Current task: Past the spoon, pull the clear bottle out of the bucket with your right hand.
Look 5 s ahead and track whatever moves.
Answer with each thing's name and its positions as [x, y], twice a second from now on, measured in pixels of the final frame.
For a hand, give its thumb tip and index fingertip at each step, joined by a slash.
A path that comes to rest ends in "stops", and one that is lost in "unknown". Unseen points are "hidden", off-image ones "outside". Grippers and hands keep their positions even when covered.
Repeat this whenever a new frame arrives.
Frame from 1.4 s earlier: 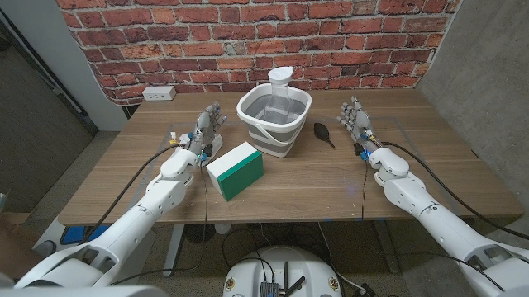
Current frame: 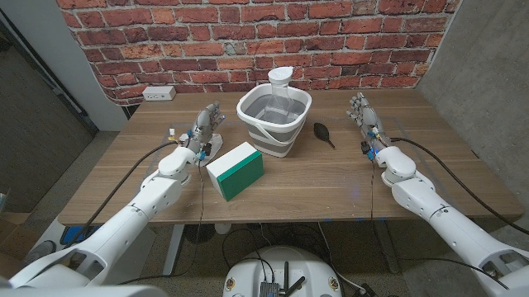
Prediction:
right robot hand: [347, 112]/[360, 93] [346, 101]/[355, 89] [345, 90]/[351, 86] [341, 85]/[347, 81] [335, 85]/[344, 79] [329, 88]/[339, 78] [322, 94]/[333, 78] [315, 99]/[327, 78] [310, 101]/[320, 78] [304, 101]/[312, 76] [298, 100]/[307, 75]

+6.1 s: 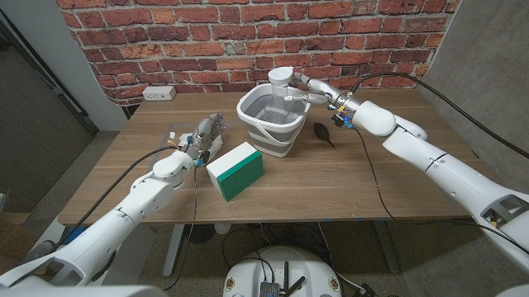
right robot hand: [285, 98]/[293, 75] [281, 99]/[289, 77] [279, 97]/[287, 77] [277, 96]/[285, 77] [276, 96]/[284, 77] [275, 95]/[283, 77] [274, 95]/[281, 77] [274, 94]/[280, 78] [274, 93]/[279, 78] [274, 92]/[279, 78] [275, 86]/[280, 72]

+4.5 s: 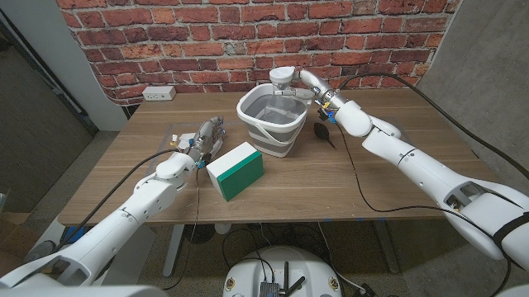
clear bottle with white lid: [279, 106] [280, 101] [281, 95] [282, 87] [283, 81] [286, 75] [290, 69] [295, 61] [301, 53] [308, 46] [320, 42]
left robot hand: [223, 124]/[222, 118] [223, 124]/[222, 118] [223, 124]/[222, 117] [223, 122]/[221, 116] [220, 119]/[218, 111] [217, 118]/[215, 109] stops
right robot hand: [274, 92]/[279, 78] [275, 86]/[280, 72] [275, 80]/[281, 66] [276, 72]/[283, 58] [277, 63]/[285, 49] [282, 53]/[290, 40] [288, 43]/[297, 30] [294, 29]/[305, 17] [302, 13]/[313, 4] [311, 2]/[323, 0] [324, 0]/[337, 0]

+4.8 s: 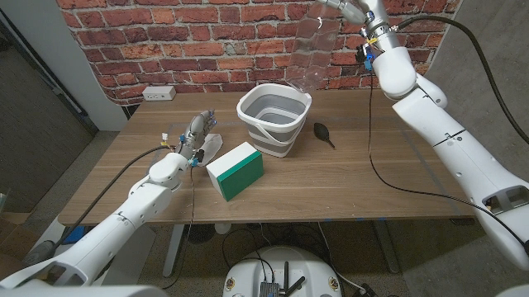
clear bottle with white lid: [315, 43] [326, 41] [341, 44] [352, 49] [363, 54] [365, 62] [362, 71] [356, 81] [351, 88] [344, 95] [338, 101]
left robot hand: [215, 118]/[213, 110] [214, 116]/[212, 106] [213, 115]/[211, 106] [211, 113]/[209, 104] [209, 112]/[206, 102] [209, 111]/[206, 101] [210, 111]/[207, 101] [210, 111]/[207, 101] [209, 112]/[207, 102] [209, 115]/[206, 105] [209, 117]/[206, 108]
right robot hand: [318, 0]/[331, 0] [332, 0]/[345, 0] [345, 0]/[360, 0] [355, 9]/[370, 4] [366, 19]/[380, 9] [367, 30]/[381, 20] [364, 42]/[379, 32] [356, 53]/[370, 44] [349, 63]/[362, 53] [344, 70]/[357, 60] [341, 76]/[354, 66]

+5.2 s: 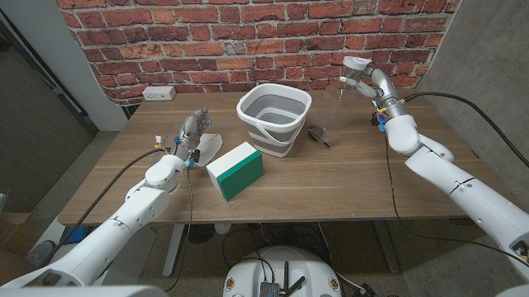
clear bottle with white lid: [336, 103] [335, 104] [336, 103] [337, 102] [340, 101] [340, 102] [340, 102] [345, 98] [354, 93] [359, 97] [364, 101]
right robot hand: [340, 78]/[353, 68] [339, 80]/[352, 70] [340, 81]/[353, 69] [340, 80]/[355, 68] [342, 81]/[356, 68] [343, 83]/[357, 71] [344, 83]/[358, 70] [347, 79]/[361, 65] [354, 75]/[365, 59] [358, 77]/[369, 62] [363, 82]/[374, 67]

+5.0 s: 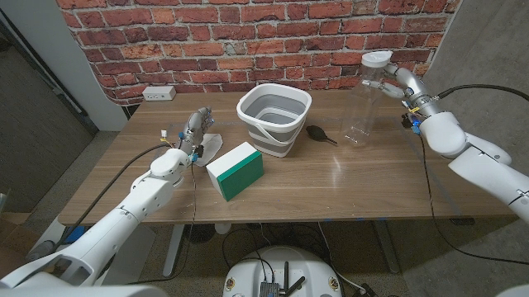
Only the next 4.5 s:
clear bottle with white lid: [364, 101] [365, 107] [365, 112] [363, 115] [361, 118] stops
right robot hand: [363, 82]/[374, 67] [365, 89]/[377, 74] [364, 94]/[378, 80] [363, 98]/[378, 83] [361, 102]/[377, 87] [362, 103]/[380, 88] [367, 99]/[386, 88] [376, 97]/[391, 86] [386, 97]/[394, 84] [392, 97]/[396, 83]

